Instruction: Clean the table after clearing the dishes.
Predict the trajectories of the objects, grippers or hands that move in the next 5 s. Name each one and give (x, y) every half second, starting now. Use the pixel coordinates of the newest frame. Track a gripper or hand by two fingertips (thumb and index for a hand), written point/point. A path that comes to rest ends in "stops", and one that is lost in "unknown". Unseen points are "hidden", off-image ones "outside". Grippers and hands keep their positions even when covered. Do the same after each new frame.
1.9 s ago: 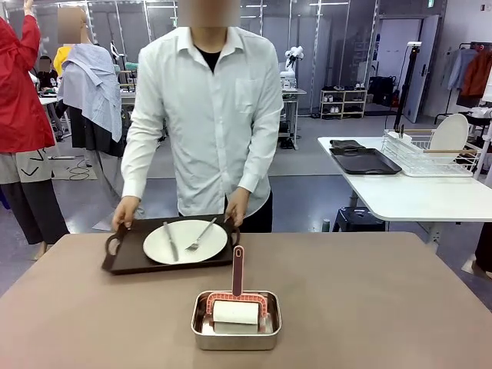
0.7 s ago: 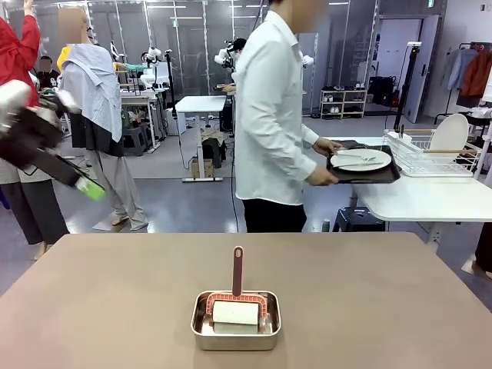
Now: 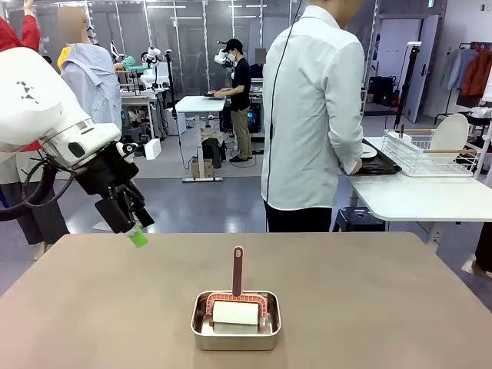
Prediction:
white plate: (351, 150) (357, 153) (362, 156) stops
metal fork: (347, 147) (353, 150) (357, 153) (358, 154) (359, 153) (359, 150) (370, 122) (364, 113) (359, 109) (359, 107) (374, 117)
metal table knife: (352, 154) (358, 157) (363, 159) (364, 160) (362, 158) (360, 156) stops
pink lint roller: (237, 294) (237, 294) (237, 294) (237, 294) (237, 294) (237, 294) (237, 294) (237, 294) (237, 294) (231, 292) (203, 278)
dark gray cloth: hidden (347, 145) (347, 145) (347, 145) (346, 136) (346, 124) (363, 120) (362, 120) (357, 116) (354, 113) hidden
hand on the left: (361, 162)/(356, 170) (361, 164)/(356, 171) (359, 164)/(354, 171) (362, 158)/(358, 165) (363, 153)/(359, 160) (364, 148)/(359, 155) (367, 125)/(363, 132) (363, 119)/(361, 126) (361, 115)/(361, 122) (364, 113)/(364, 118) (377, 117)/(378, 121)
hand on the right: outside outside (343, 138)/(344, 145) (342, 140)/(346, 144) outside outside (361, 115)/(369, 120) (366, 117)/(371, 121) (367, 116)/(371, 120) (367, 114)/(370, 118) outside
robot's left gripper: (143, 244)/(151, 224) (154, 252)/(166, 230) (209, 239)/(220, 223) (227, 237)/(236, 226) (230, 244)/(238, 233) (235, 261)/(241, 251) (234, 272)/(238, 263) (236, 275)/(239, 268) (238, 278)/(239, 275) (238, 277)/(239, 276) (235, 255)/(234, 253)

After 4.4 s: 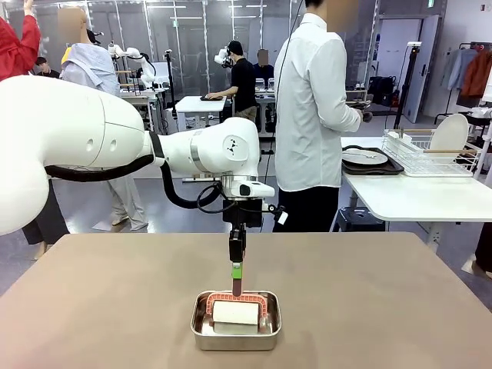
metal fork: (356, 105) (371, 115) (386, 125) (401, 135) (401, 139) stops
metal table knife: (359, 155) (359, 155) (359, 155) (359, 155) (359, 155) (360, 152) (355, 137) (351, 124) (350, 122) (361, 119) (381, 112)
pink lint roller: (237, 294) (208, 281) (180, 267) (151, 254) (153, 254) (155, 254) (157, 264) (153, 275) (138, 279) (112, 275) (81, 269)
dark gray cloth: (354, 113) hidden hidden hidden hidden (337, 138) (347, 136) (357, 127) (358, 126) (352, 127) (342, 126)
hand on the left: (361, 112)/(361, 118) (374, 116)/(375, 120) (387, 120)/(389, 123) (400, 125)/(403, 125) (370, 137)/(374, 134) (360, 151)/(362, 152) (360, 135)/(359, 140) (359, 121)/(356, 127) (359, 120)/(356, 126) (369, 118)/(367, 122) (385, 111)/(386, 115)
robot's left gripper: (238, 278)/(239, 276) (237, 268)/(237, 265) (189, 203)/(186, 202) (140, 241)/(135, 242) (140, 240)/(135, 241) (144, 245)/(139, 247) (144, 251)/(140, 256) (141, 267)/(137, 272) (126, 270)/(122, 275) (96, 267)/(93, 272) (60, 263)/(56, 268)

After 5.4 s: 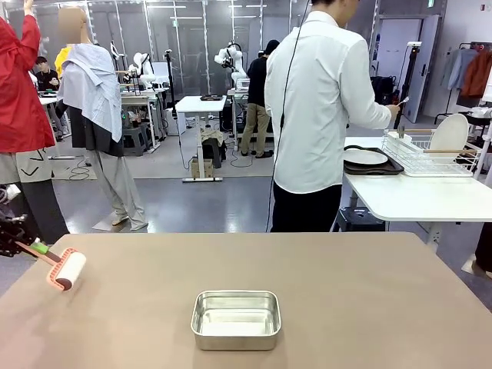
white plate: (363, 157) (363, 157) (363, 157) (363, 157) (344, 141) (350, 129) (353, 132) (349, 131) (355, 124) (387, 105) (448, 96)
metal table knife: (397, 106) (398, 117) (400, 127) (402, 138) stops
pink lint roller: (57, 264) (54, 255) (51, 247) (48, 239) (60, 229) (105, 240) (175, 258) (219, 275) (233, 282) (233, 289) (234, 292)
dark gray cloth: (334, 125) (334, 128) (333, 132) (333, 135) hidden (347, 123) (360, 118) (348, 120) (356, 122) (350, 135) (347, 136)
hand on the left: (398, 106)/(401, 109) (389, 123)/(391, 128) (380, 140)/(381, 146) (371, 157)/(371, 165) (363, 146)/(362, 153) (352, 127)/(351, 135) (356, 128)/(353, 137) (359, 126)/(357, 134) (364, 119)/(363, 126) (396, 102)/(398, 107) (445, 93)/(446, 100)
robot's left gripper: (43, 253)/(37, 257) (29, 221)/(23, 225) (32, 229)/(26, 232) (32, 226)/(26, 230) (47, 215)/(42, 217) (94, 220)/(92, 218) (168, 240)/(170, 235) (225, 257)/(227, 252) (234, 273)/(235, 268) (235, 275)/(235, 270) (236, 278)/(236, 271)

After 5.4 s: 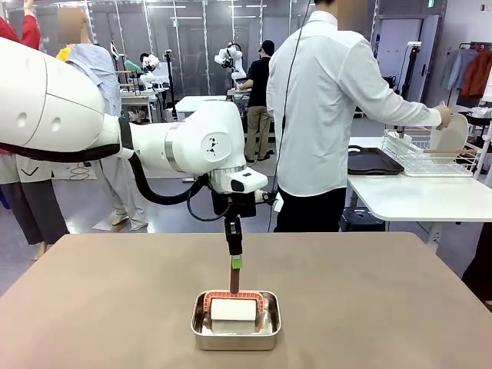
white plate: (444, 130) (439, 138) stops
dark gray cloth: hidden hidden (341, 135) (353, 140) (351, 143) stops
hand on the left: (444, 104)/(451, 116) (449, 118)/(457, 127) (417, 159)/(413, 167) (337, 190)/(331, 197) (337, 185)/(327, 193) (334, 184)/(323, 192) (323, 189)/(313, 197) (271, 210)/(264, 216) (228, 218)/(224, 225) (227, 219)/(224, 226) (222, 223)/(218, 230)
hand on the right: outside outside (341, 132)/(345, 134) (343, 137)/(350, 133) outside outside (327, 166)/(327, 175) (318, 188)/(320, 196) (314, 212)/(316, 220) (317, 229)/(320, 236) (314, 233)/(318, 241)
robot's left gripper: (238, 267)/(237, 250) (241, 258)/(240, 240) (241, 258)/(239, 240) (241, 258)/(240, 240) (241, 258)/(240, 240) (229, 218)/(219, 209) (126, 159)/(110, 172) (41, 172)/(29, 199) (22, 177)/(17, 205) outside outside

